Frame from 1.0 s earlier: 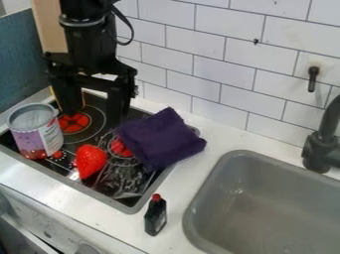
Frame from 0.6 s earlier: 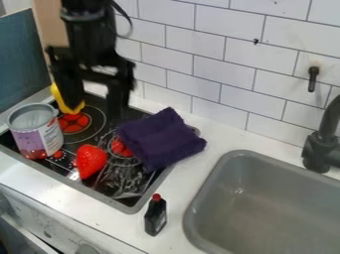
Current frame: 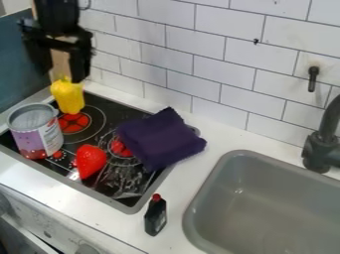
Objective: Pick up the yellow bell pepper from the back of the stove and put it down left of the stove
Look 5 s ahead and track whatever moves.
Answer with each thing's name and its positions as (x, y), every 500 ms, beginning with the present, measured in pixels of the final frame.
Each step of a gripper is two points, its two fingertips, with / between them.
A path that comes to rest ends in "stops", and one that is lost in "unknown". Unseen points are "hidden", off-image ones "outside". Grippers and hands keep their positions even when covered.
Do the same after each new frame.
yellow bell pepper: (68, 96) (68, 96) (68, 96) (68, 96) (72, 94) (78, 92) (74, 80) (28, 71) (1, 73) (0, 100) hidden
black robot gripper: (45, 72)/(79, 81) (37, 71)/(70, 78) (42, 73)/(74, 80) (44, 77)/(75, 82) (53, 77)/(76, 81) (64, 77)/(77, 79) (66, 67)/(72, 68) (17, 57)/(24, 58) (0, 58)/(0, 59) (0, 85)/(0, 86) outside

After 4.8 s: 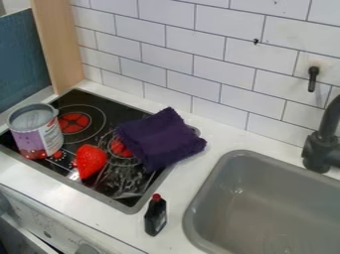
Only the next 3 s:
black robot gripper: outside outside outside outside outside (16, 61)/(52, 67) (83, 71)/(111, 83)

